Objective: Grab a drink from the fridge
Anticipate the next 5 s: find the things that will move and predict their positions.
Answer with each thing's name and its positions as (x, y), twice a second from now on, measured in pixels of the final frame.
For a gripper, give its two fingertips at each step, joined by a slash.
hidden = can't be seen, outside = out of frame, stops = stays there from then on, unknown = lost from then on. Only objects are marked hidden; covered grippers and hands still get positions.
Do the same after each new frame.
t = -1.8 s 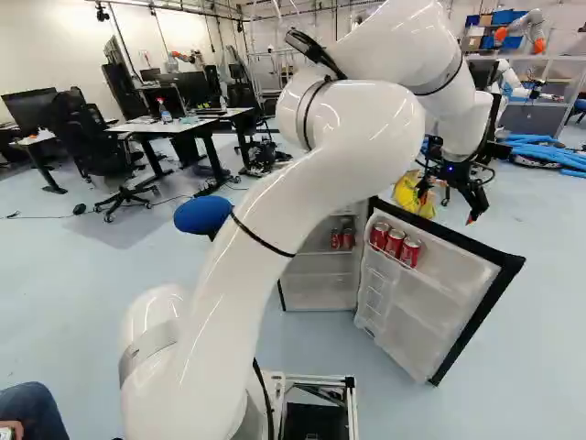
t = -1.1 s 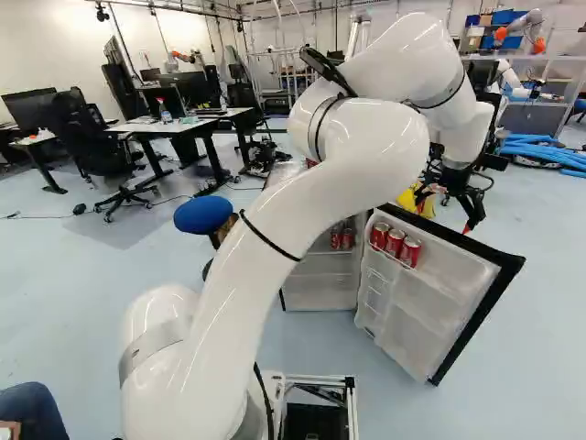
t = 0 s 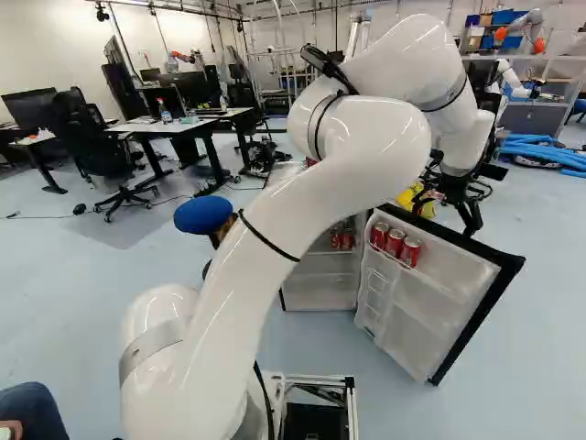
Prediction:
black mini fridge door: (430, 289) (427, 292) (418, 297) (405, 301) (385, 303) (365, 303) (348, 298) (339, 292) (335, 289) (330, 286) (325, 283)
robot gripper: (416, 220)/(461, 242) (412, 223)/(458, 247) (409, 226)/(453, 254) (405, 232)/(446, 261) (395, 239)/(437, 267) (385, 244)/(427, 272) (377, 248)/(418, 276) (369, 249)/(410, 278) (360, 251)/(401, 278) (350, 253)/(390, 277) (340, 253)/(380, 275)

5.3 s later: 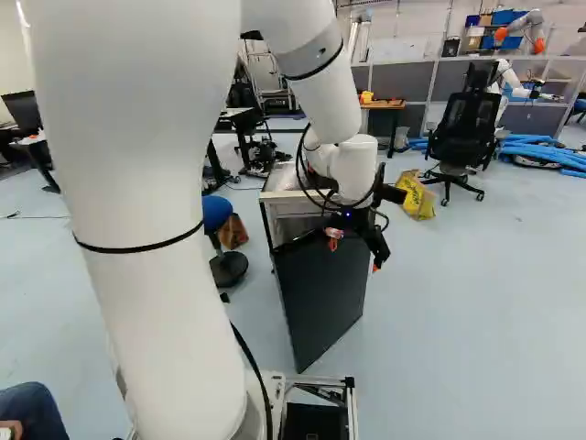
black mini fridge door: (323, 280) (321, 274) (319, 269) (318, 266) (318, 264) (318, 261) (318, 259) stops
robot gripper: (332, 251)/(373, 272) (323, 247)/(363, 265) (313, 239)/(353, 255) (300, 233)/(342, 247) (287, 229)/(329, 242) (277, 226)/(318, 236) (271, 221)/(312, 230) (270, 217)/(311, 225) (271, 213)/(310, 221) stops

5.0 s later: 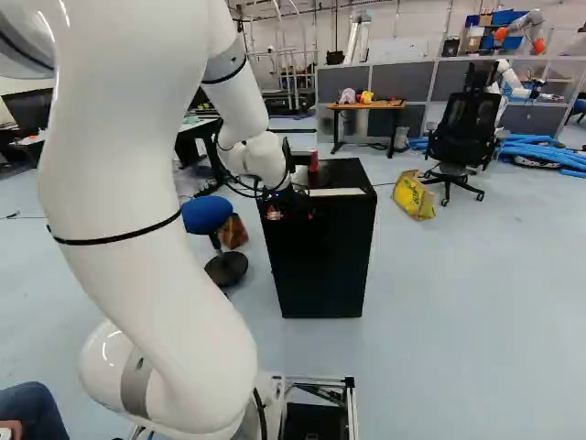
robot gripper: (272, 209)/(310, 216) (271, 209)/(310, 217) (268, 213)/(308, 220) (266, 212)/(308, 217) (271, 196)/(313, 199) (279, 177)/(319, 179) (288, 161)/(323, 163) (295, 156)/(327, 157) (299, 155)/(330, 156) stops

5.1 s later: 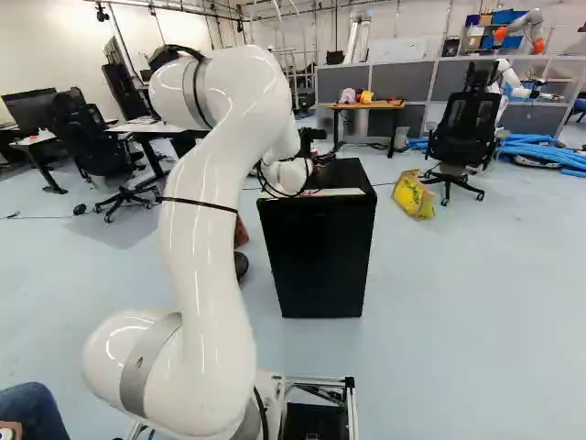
red soda can: (312, 160) (312, 160) (312, 160) (313, 160) (316, 155) (315, 149) (314, 148) (312, 147) (306, 151) (297, 159) (285, 171)
robot gripper: (303, 156)/(333, 156) (305, 157)/(334, 157) (306, 159)/(329, 159) (307, 160)/(323, 160) (309, 156)/(323, 156) (308, 150)/(322, 150) (307, 148)/(321, 148) (305, 148)/(319, 148) (299, 151)/(314, 152) (289, 158)/(305, 159) (276, 170)/(294, 171)

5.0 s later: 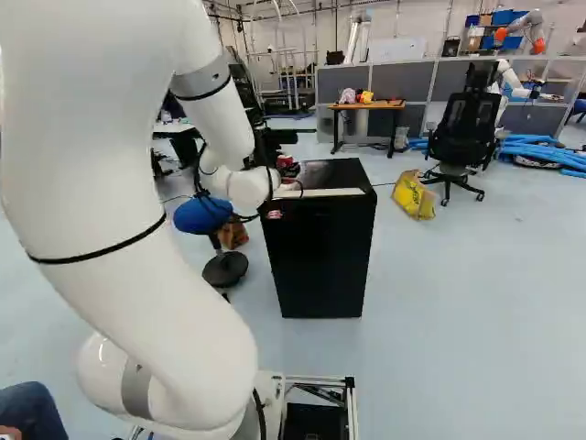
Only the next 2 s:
red soda can: (286, 170) (275, 185) (268, 203) (265, 214) (265, 217)
robot gripper: (277, 169)/(295, 170) (267, 184)/(285, 185) (258, 203)/(278, 203) (254, 214)/(277, 214) (254, 216)/(277, 217)

